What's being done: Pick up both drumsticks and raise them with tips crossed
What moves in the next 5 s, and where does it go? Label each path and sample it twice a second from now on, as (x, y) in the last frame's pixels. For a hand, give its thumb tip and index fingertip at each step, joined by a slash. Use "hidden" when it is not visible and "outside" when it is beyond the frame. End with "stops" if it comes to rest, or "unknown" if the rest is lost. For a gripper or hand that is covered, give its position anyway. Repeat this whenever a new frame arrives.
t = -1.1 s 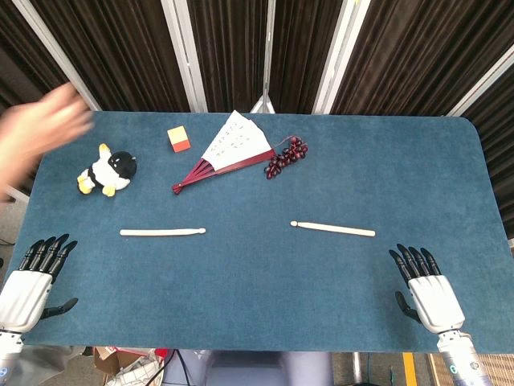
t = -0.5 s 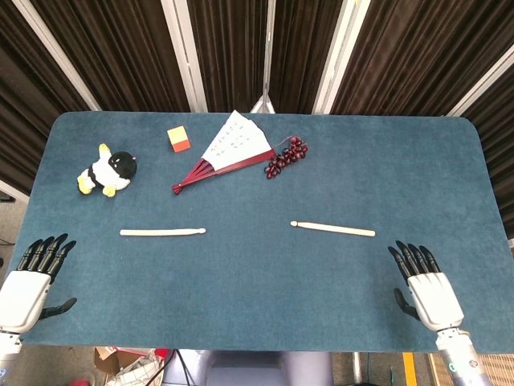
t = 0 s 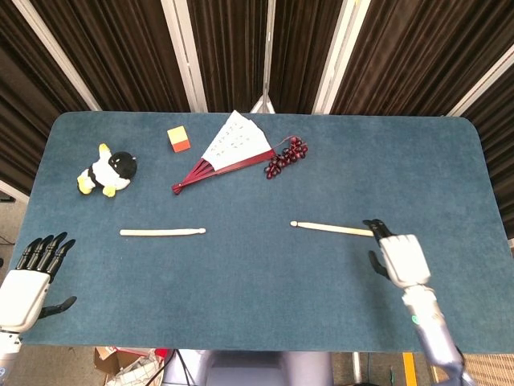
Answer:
wooden drumstick: (333, 228) (333, 228) (333, 228) (332, 229) (330, 228) (329, 219) (334, 215) (337, 215) (337, 215) (335, 214) (324, 209)
wooden drumstick: (162, 232) (162, 232) (162, 232) (162, 232) (162, 232) (162, 232) (162, 232) (162, 232) (163, 231) (169, 225) (201, 212)
left robot hand: (76, 298)/(75, 240) (78, 298)/(77, 240) (78, 297)/(77, 239) (79, 297)/(78, 239) (81, 295)/(81, 237) (94, 280)/(97, 228) (123, 244)/(130, 216) (143, 235)/(148, 216) (150, 238)/(155, 222) (159, 237)/(162, 221) (188, 225)/(191, 208)
right robot hand: (370, 252)/(364, 222) (344, 244)/(338, 223) (347, 238)/(342, 220) (350, 239)/(346, 225) (349, 239)/(345, 224) (348, 230)/(346, 216) (351, 226)/(351, 214) (354, 225)/(354, 213) (354, 225)/(354, 213) (352, 225)/(351, 213) (341, 221)/(340, 208)

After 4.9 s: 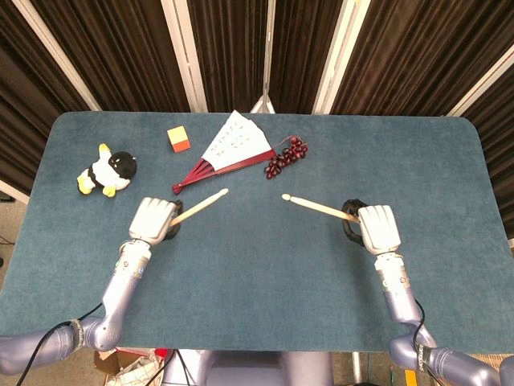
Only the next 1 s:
wooden drumstick: (328, 210) (308, 204) (304, 204)
wooden drumstick: (190, 212) (246, 209) (264, 214)
left robot hand: (177, 226)/(181, 209) (228, 221)/(232, 206) (244, 225)/(249, 211)
right robot hand: (345, 222)/(344, 210) (326, 216)/(325, 203) (324, 216)/(323, 203)

